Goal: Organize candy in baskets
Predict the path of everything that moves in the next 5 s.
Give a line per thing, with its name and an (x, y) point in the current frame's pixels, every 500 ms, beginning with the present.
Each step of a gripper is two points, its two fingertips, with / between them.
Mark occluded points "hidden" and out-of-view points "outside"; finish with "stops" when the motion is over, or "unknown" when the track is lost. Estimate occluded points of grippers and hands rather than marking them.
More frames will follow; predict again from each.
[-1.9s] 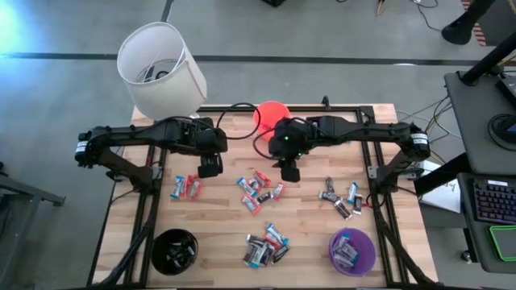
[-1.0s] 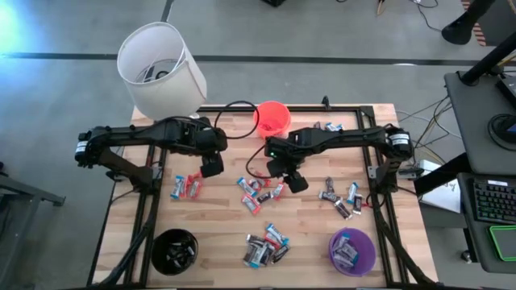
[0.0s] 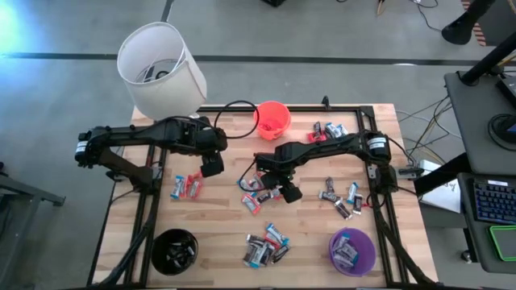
red candy bar: (278, 191) (278, 191) (278, 191) (277, 192) (280, 189) (282, 170) (283, 140) (278, 119) (274, 112) (273, 123) (272, 126)
robot's right gripper: (282, 193)/(278, 186) (282, 191)/(278, 184) (284, 192)/(281, 186) (282, 189)/(281, 188) (286, 188)/(286, 188) (287, 170)/(287, 170) (288, 141)/(288, 141) (280, 119)/(280, 119) (275, 116)/(275, 116) (276, 114)/(277, 112) (280, 114)/(282, 110)

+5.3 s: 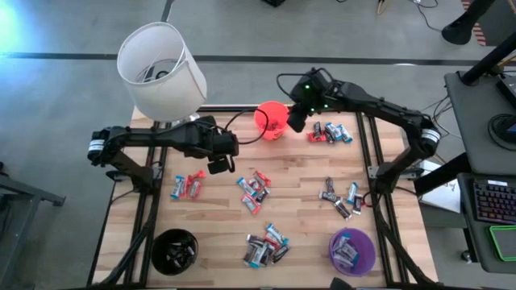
robot's left gripper: (217, 138)/(219, 147) (219, 157)/(222, 166) (233, 172)/(232, 182) (244, 186)/(241, 195) (248, 198)/(245, 207) (244, 200)/(240, 209) (253, 205)/(250, 214) (258, 220)/(254, 230) (260, 232)/(256, 241) (256, 235)/(253, 244) (255, 238)/(252, 247)
robot's right gripper: (288, 113)/(291, 109) (296, 112)/(299, 108) (304, 115)/(307, 112) (306, 115)/(309, 112) (310, 119)/(313, 116) (309, 118)/(312, 116) (307, 120)/(310, 117) (309, 123)/(313, 120) stops

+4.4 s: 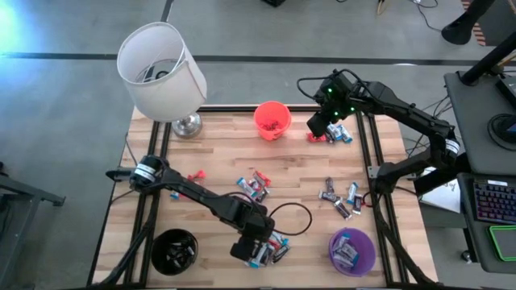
robot's left gripper: (258, 236)/(254, 245) (256, 237)/(252, 246) (255, 239)/(252, 246) (253, 242)/(253, 243) (249, 235)/(249, 235) (241, 229)/(241, 229) (214, 229)/(214, 229) (191, 237)/(191, 237) (173, 250)/(173, 250) (171, 251)/(172, 255) (178, 225)/(181, 233)
robot's right gripper: (310, 124)/(313, 120) (310, 124)/(314, 120) (310, 124)/(314, 121) (310, 124)/(314, 121) (310, 124)/(314, 121) (310, 124)/(314, 121) (311, 125)/(314, 121) (312, 125)/(315, 122) (312, 125)/(315, 122) (312, 126)/(315, 122) (307, 140)/(310, 136)

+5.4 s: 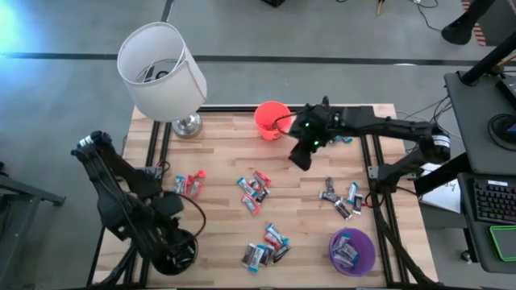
robot's left gripper: (177, 209)/(180, 217) (173, 197)/(176, 204) (176, 184)/(179, 190) (177, 176)/(181, 183) stops
robot's right gripper: (288, 159)/(290, 154) (272, 169)/(274, 165) (263, 173)/(266, 168) (263, 177)/(265, 172) (262, 182)/(264, 177) (263, 184)/(265, 180) (264, 182)/(264, 182) (263, 179)/(263, 179) (263, 177)/(263, 177) (263, 178)/(263, 178) (265, 183)/(265, 183)

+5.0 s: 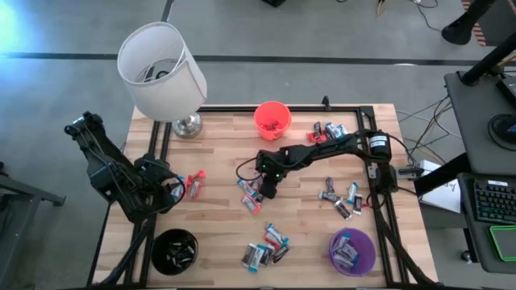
red candy bar: (260, 178) (260, 179) (260, 179) (260, 179) (260, 179) (260, 179) (260, 179) (260, 179) (260, 179) (261, 178) (264, 161)
robot's right gripper: (265, 183)/(265, 183) (265, 189)/(266, 187) (266, 188)/(266, 188) (265, 187)/(265, 187) (262, 189)/(264, 186) (264, 185)/(266, 181) (261, 182)/(263, 178) (260, 183)/(262, 179) (260, 184)/(262, 180) (262, 182)/(262, 182) (262, 170)/(262, 170)

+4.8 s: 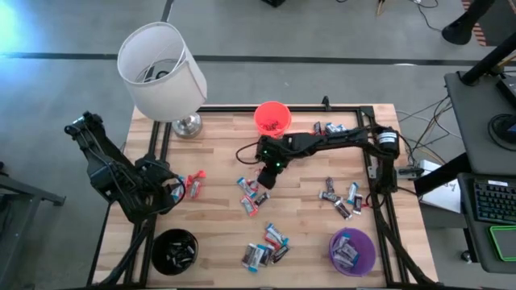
red candy bar: (262, 174) (266, 143) (277, 112) (275, 122) stops
robot's right gripper: (263, 177)/(263, 177) (266, 144)/(266, 144) (277, 116)/(277, 116) (276, 117)/(277, 116) (284, 116)/(287, 112) (314, 118)/(318, 115) (333, 125)/(337, 122) (342, 135)/(346, 132) (344, 137)/(348, 134) (338, 138)/(344, 135) (341, 132)/(349, 128)

